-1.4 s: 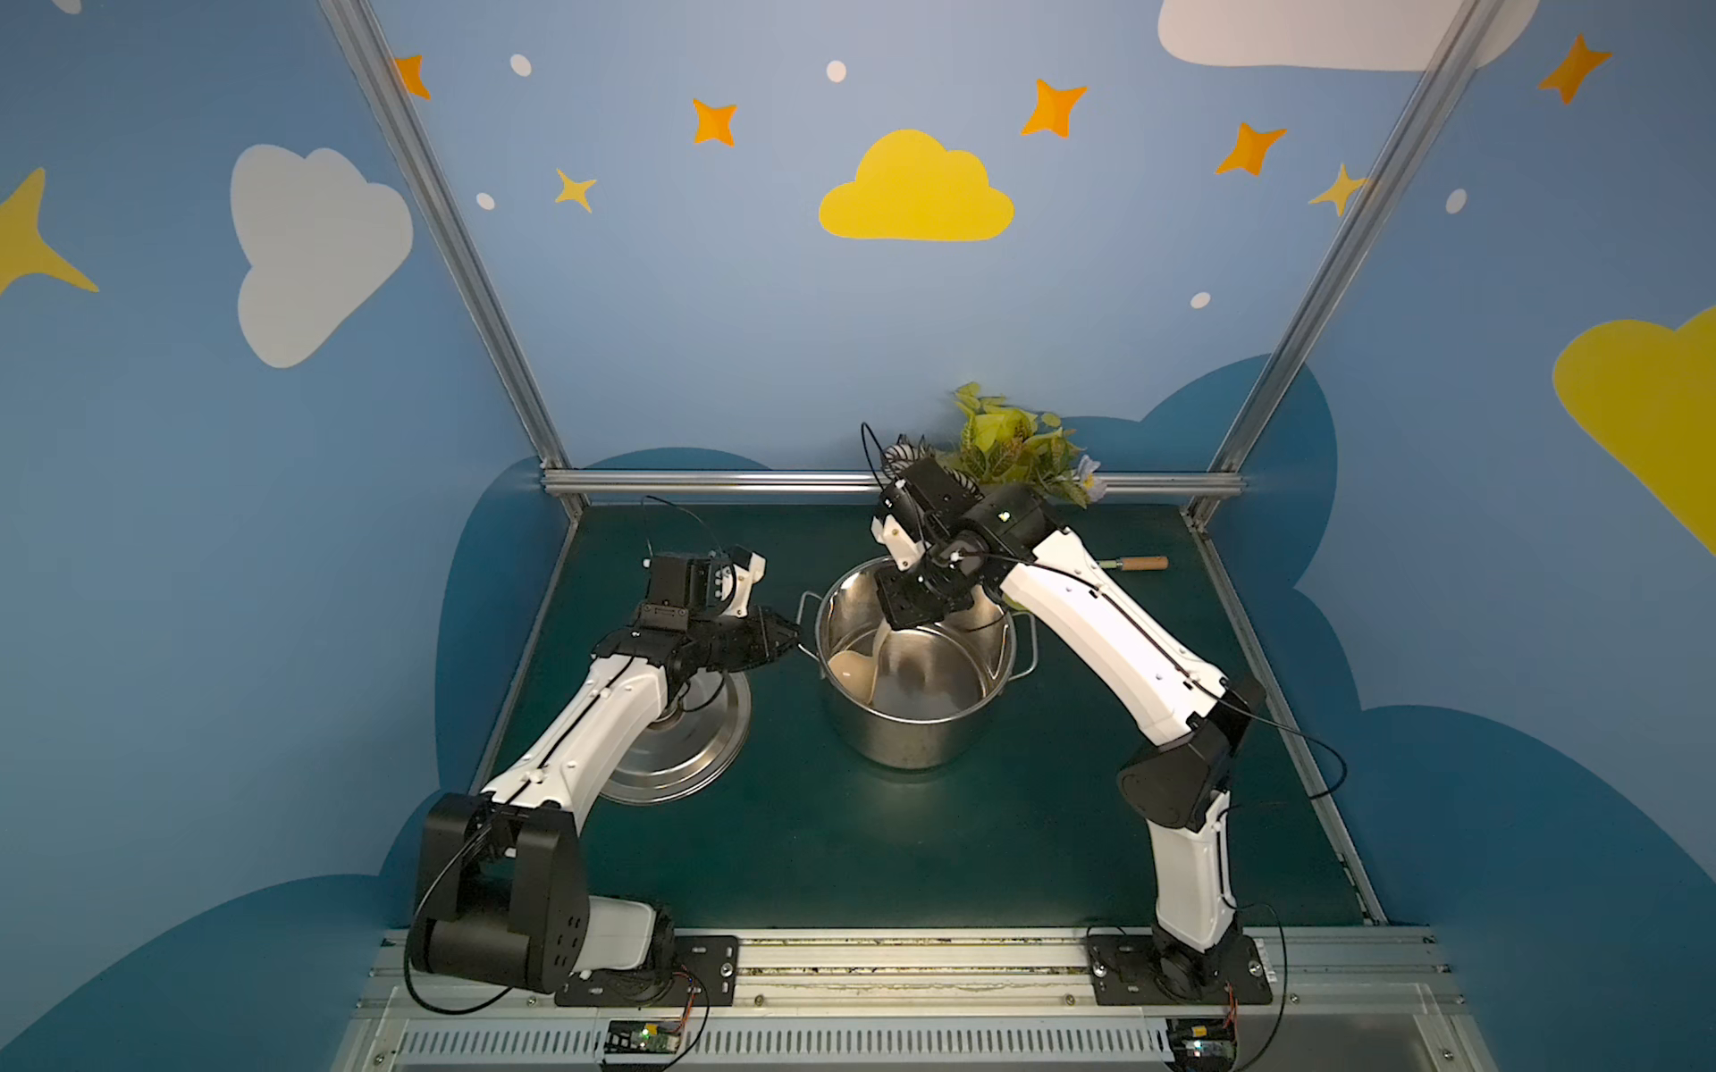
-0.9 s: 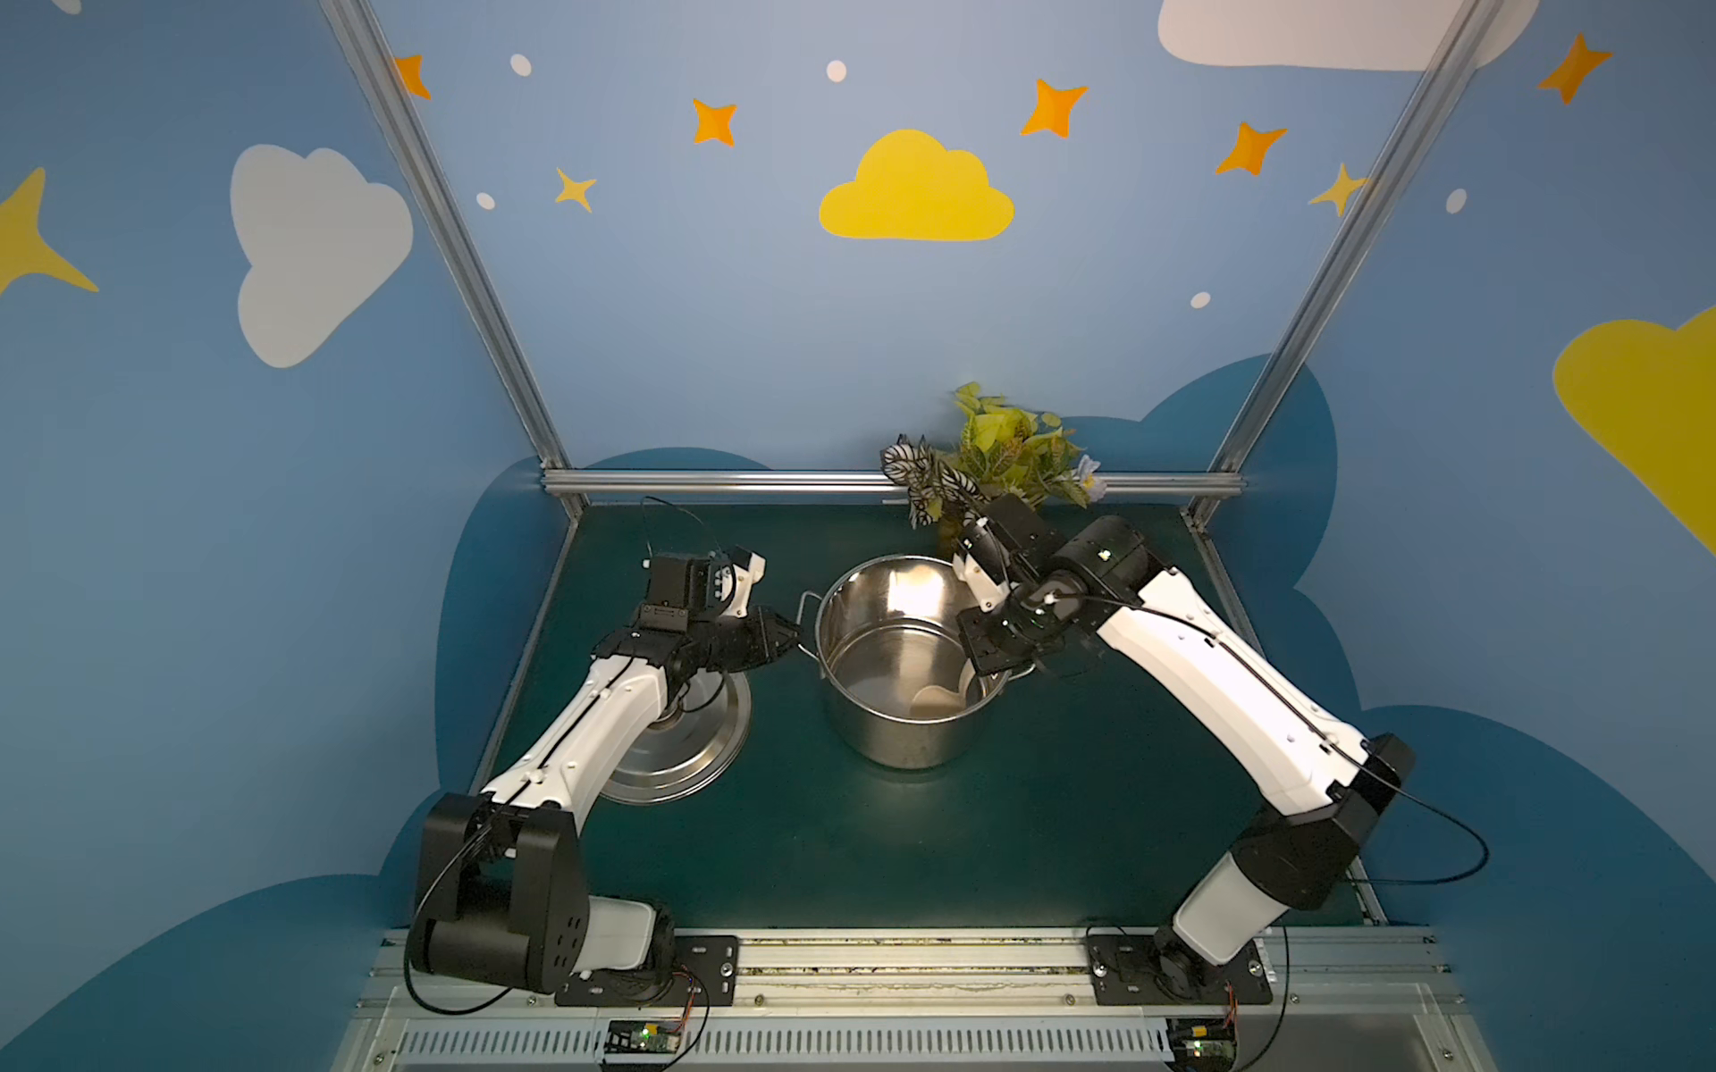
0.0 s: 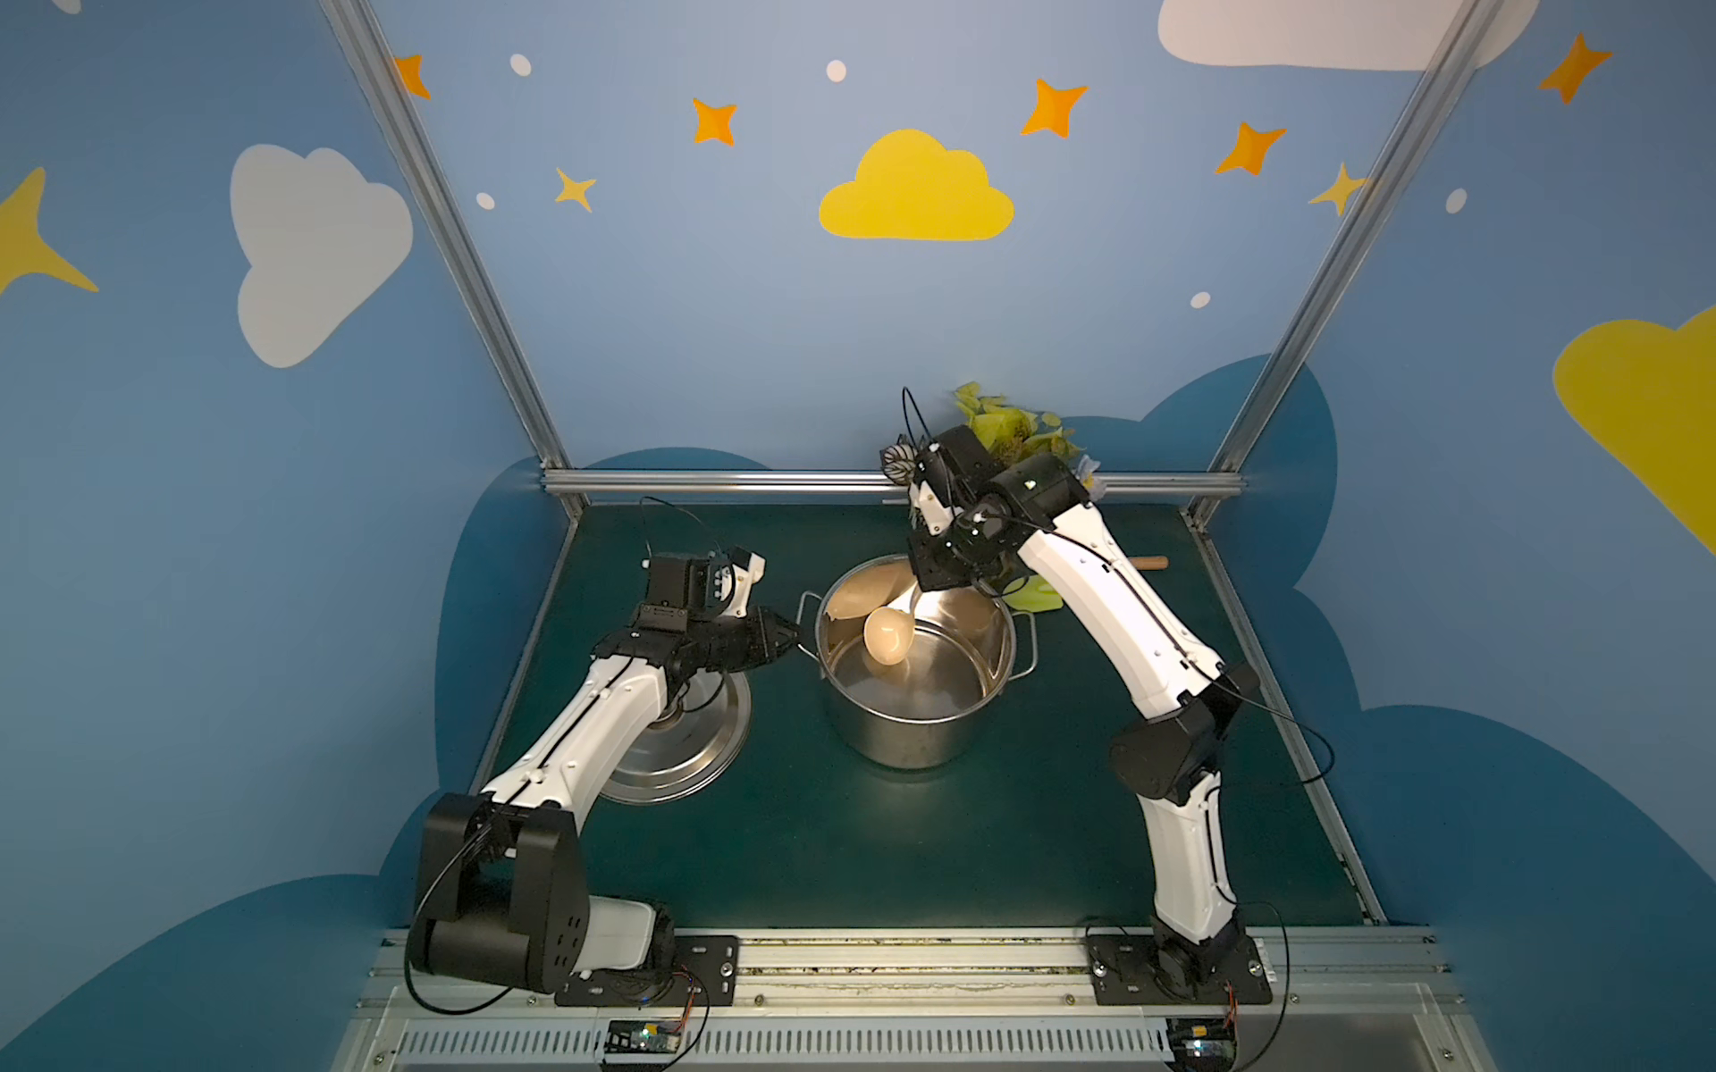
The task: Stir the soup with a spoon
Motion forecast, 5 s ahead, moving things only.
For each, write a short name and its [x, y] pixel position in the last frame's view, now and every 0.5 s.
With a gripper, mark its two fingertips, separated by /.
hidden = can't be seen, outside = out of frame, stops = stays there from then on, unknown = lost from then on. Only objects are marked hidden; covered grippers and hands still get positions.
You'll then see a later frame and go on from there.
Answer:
beige ladle: [901, 616] [886, 665] [926, 673] [963, 646] [1016, 593] [1049, 645] [1081, 698] [1081, 707] [1078, 723] stops
left gripper: [802, 630]/[802, 638] [802, 630]/[802, 638] [802, 630]/[802, 638] [802, 629]/[802, 638] [802, 624]/[802, 638] [807, 621]/[807, 638] [812, 617]/[812, 638] [808, 614]/[808, 640] [798, 620]/[796, 649] [756, 646]/[753, 683] [724, 659]/[724, 697]
right gripper: [914, 582]/[925, 587] [899, 631]/[910, 637] [945, 639]/[955, 647] [1001, 619]/[1006, 628] [1080, 594]/[1080, 607] [1109, 661]/[1105, 673] [1138, 728]/[1131, 739] [1133, 762]/[1123, 771] [1160, 771]/[1136, 785] [1198, 718]/[1164, 742] [1153, 683]/[1121, 708]

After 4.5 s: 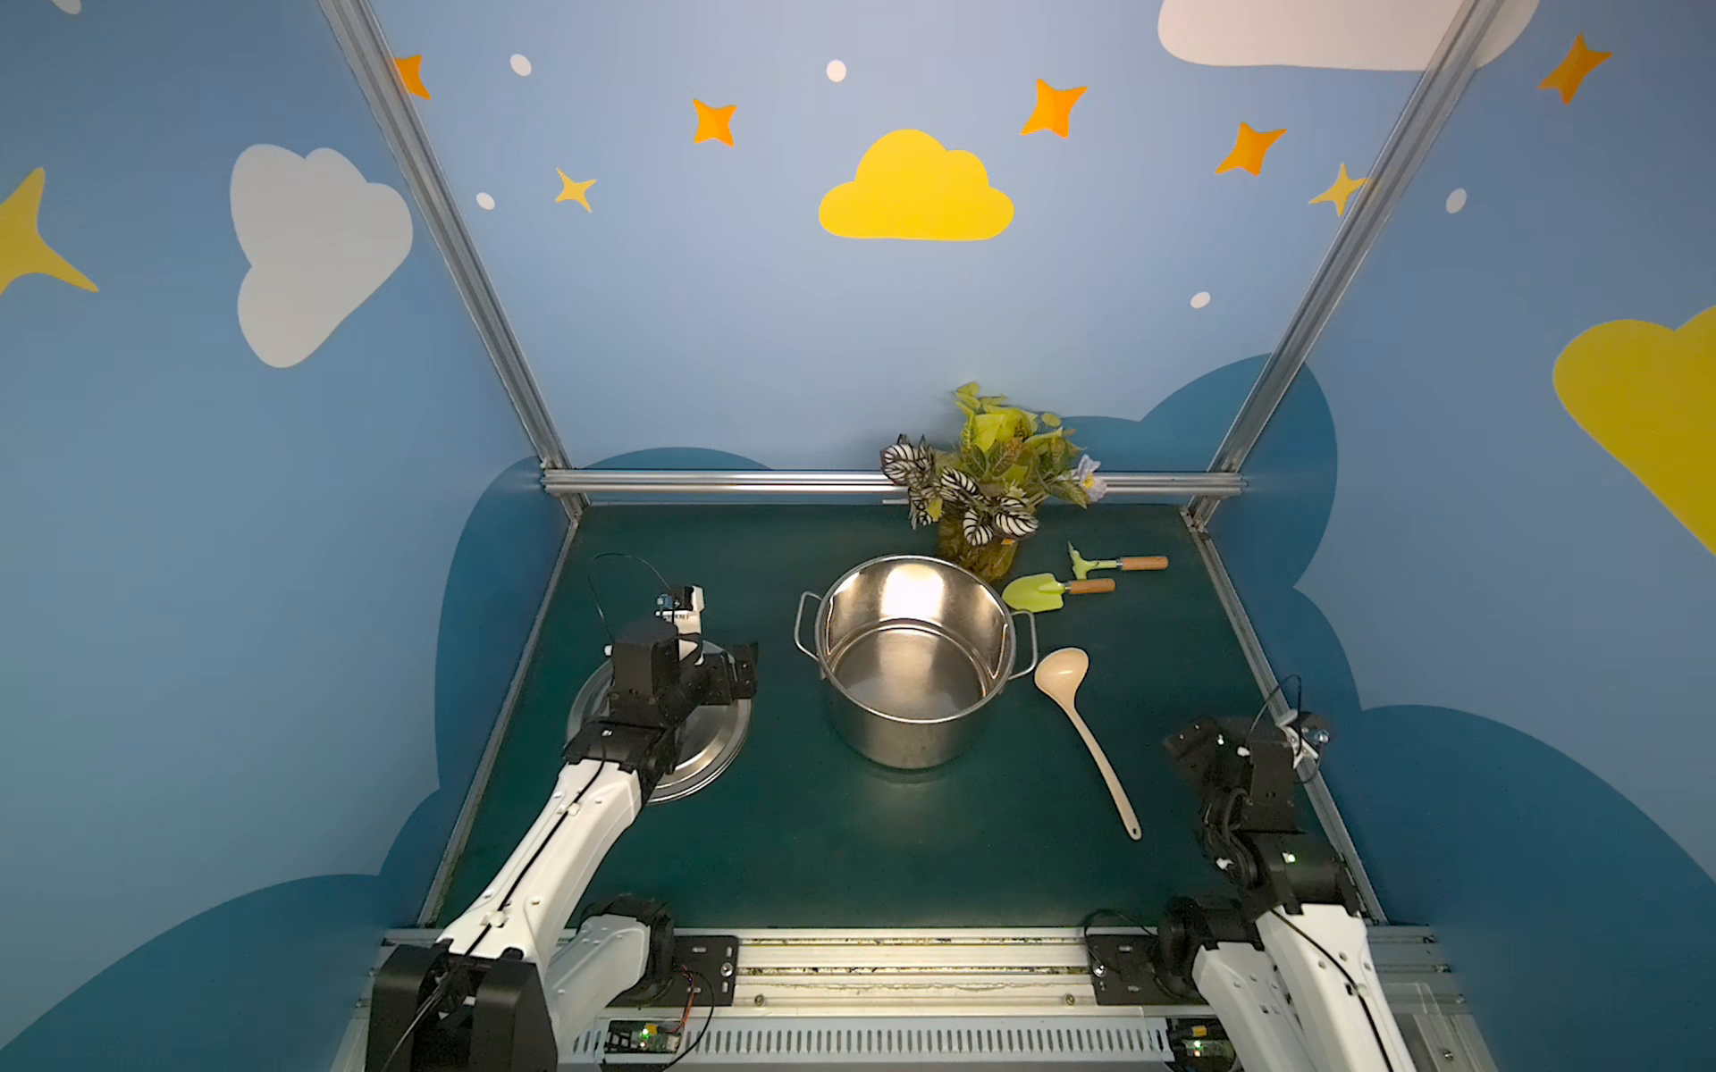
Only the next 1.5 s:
left gripper: [756, 646]/[753, 683] [724, 659]/[724, 697] [753, 661]/[747, 703] [761, 659]/[756, 705]
right gripper: [1198, 718]/[1164, 742] [1153, 683]/[1121, 708] [1132, 662]/[1111, 692] [1129, 654]/[1115, 686]

